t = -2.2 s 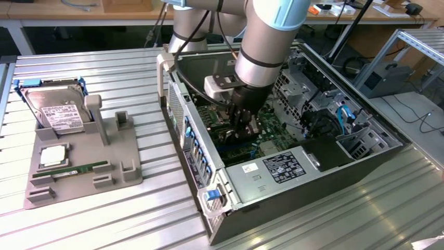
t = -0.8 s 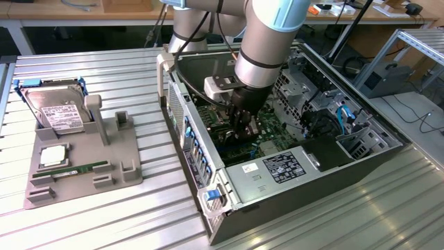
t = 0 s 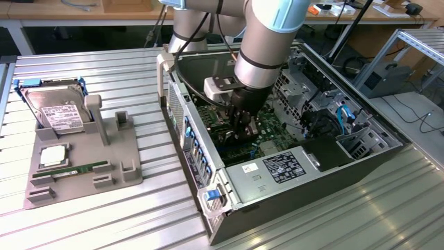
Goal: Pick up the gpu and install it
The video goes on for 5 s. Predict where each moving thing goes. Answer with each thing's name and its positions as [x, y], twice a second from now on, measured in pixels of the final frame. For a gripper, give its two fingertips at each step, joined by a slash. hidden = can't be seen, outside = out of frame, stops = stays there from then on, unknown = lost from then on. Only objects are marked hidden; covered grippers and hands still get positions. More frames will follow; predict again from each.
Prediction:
gripper: [230, 136]/[233, 141] [229, 133]/[234, 144] [230, 129]/[235, 139] [232, 121]/[236, 130] [239, 123]/[239, 123] [252, 121]/[252, 121] [265, 118]/[265, 118] [272, 115]/[273, 115] [274, 113]/[275, 113] [275, 113]/[275, 113] [262, 117]/[262, 117]

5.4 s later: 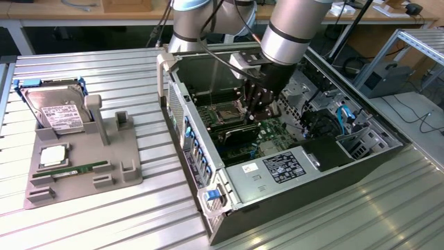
gripper: [250, 121]/[250, 121] [234, 126]/[234, 126] [229, 128]/[229, 128] [224, 130]/[224, 130] [223, 131]/[223, 131] [223, 133]/[223, 133] [223, 135]/[223, 135] [224, 133]/[224, 134] [220, 131]/[220, 131] stops

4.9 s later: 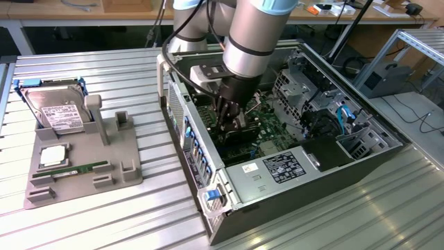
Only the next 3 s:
gripper: [219, 133]/[219, 133] [219, 136]/[219, 136] [224, 136]/[224, 136] [234, 134]/[234, 134] [239, 127]/[239, 127] [253, 123]/[253, 124] [267, 120]/[267, 120]

